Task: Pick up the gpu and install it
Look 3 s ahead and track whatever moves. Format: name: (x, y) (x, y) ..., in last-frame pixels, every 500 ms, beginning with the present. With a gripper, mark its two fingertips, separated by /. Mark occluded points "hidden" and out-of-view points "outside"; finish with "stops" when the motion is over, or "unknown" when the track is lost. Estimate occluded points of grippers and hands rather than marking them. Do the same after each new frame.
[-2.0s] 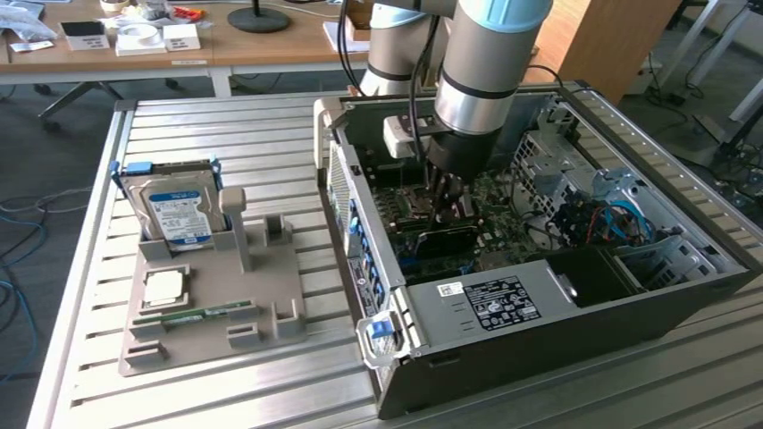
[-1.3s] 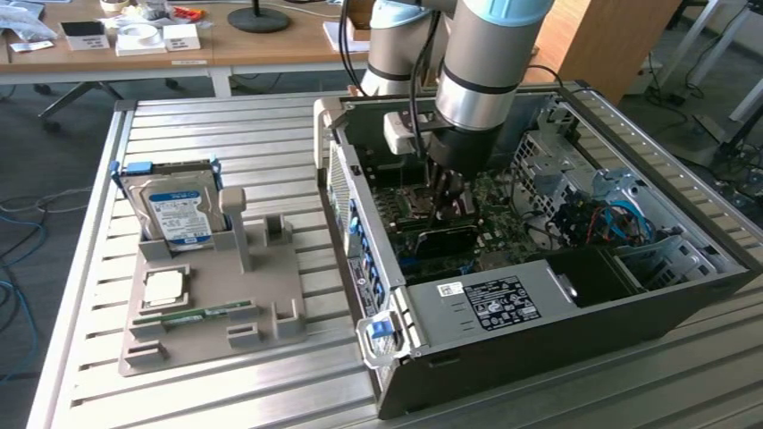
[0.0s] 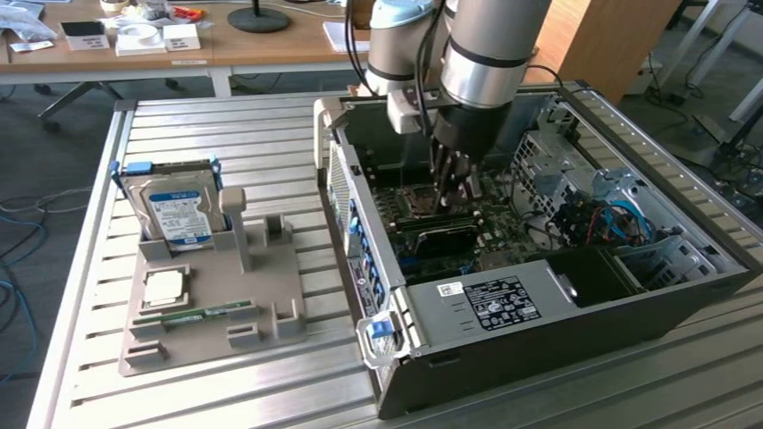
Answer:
gripper: (440, 210)/(440, 210) (442, 204)/(442, 204) (442, 203)/(442, 203) (442, 202)/(443, 202) (444, 195)/(445, 196) (446, 189)/(446, 190) (447, 186)/(447, 187)

